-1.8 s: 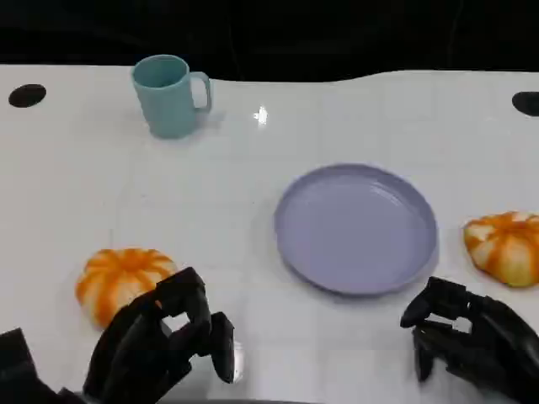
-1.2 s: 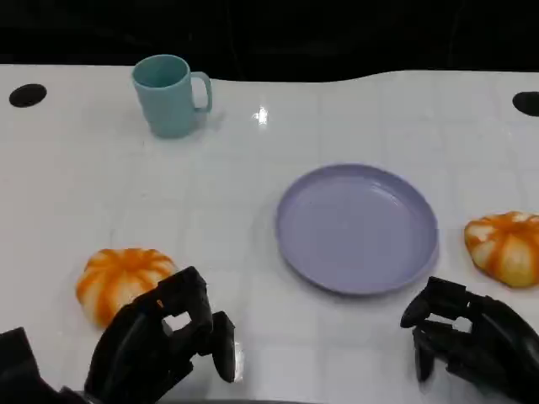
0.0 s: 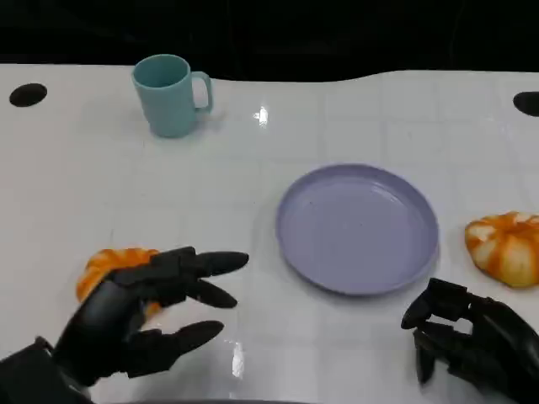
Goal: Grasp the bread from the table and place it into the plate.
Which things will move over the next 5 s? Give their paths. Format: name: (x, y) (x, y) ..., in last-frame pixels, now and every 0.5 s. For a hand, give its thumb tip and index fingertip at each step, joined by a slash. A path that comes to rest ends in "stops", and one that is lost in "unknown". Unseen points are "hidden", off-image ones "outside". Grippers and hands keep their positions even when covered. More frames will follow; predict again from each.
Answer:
orange striped bread bun: (127, 288) (127, 288) (127, 288) (127, 288) (127, 288) (127, 288) (137, 282) (139, 277) (172, 258) (220, 233) (264, 212)
left robot hand: (222, 325)/(248, 258) (204, 331)/(223, 237) (165, 336)/(194, 236) (148, 333)/(178, 244) (136, 328)/(166, 255) (125, 322)/(153, 265) (136, 314)/(165, 258) (133, 317)/(162, 256) (164, 300)/(191, 241) (212, 274)/(235, 218) (256, 252)/(277, 201)

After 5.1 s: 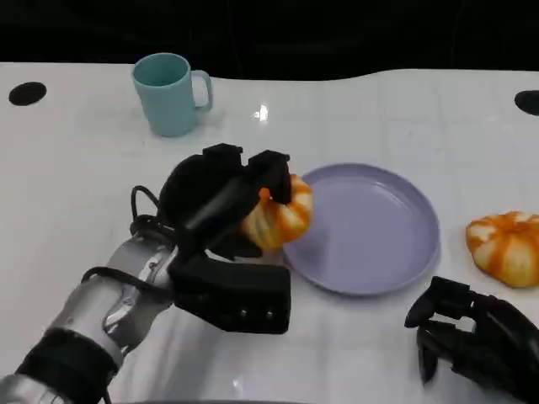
orange striped bread bun: (270, 211) (303, 210) (338, 206) (340, 207) (340, 211) (337, 216) stops
left robot hand: (261, 252)/(283, 201) (291, 249)/(316, 202) (324, 245)/(351, 197) (328, 244)/(358, 193) (338, 248)/(365, 179) (351, 251)/(370, 158) (351, 247)/(366, 156) (343, 249)/(357, 172) (332, 247)/(348, 198) (307, 268)/(323, 242) (276, 300)/(289, 289)

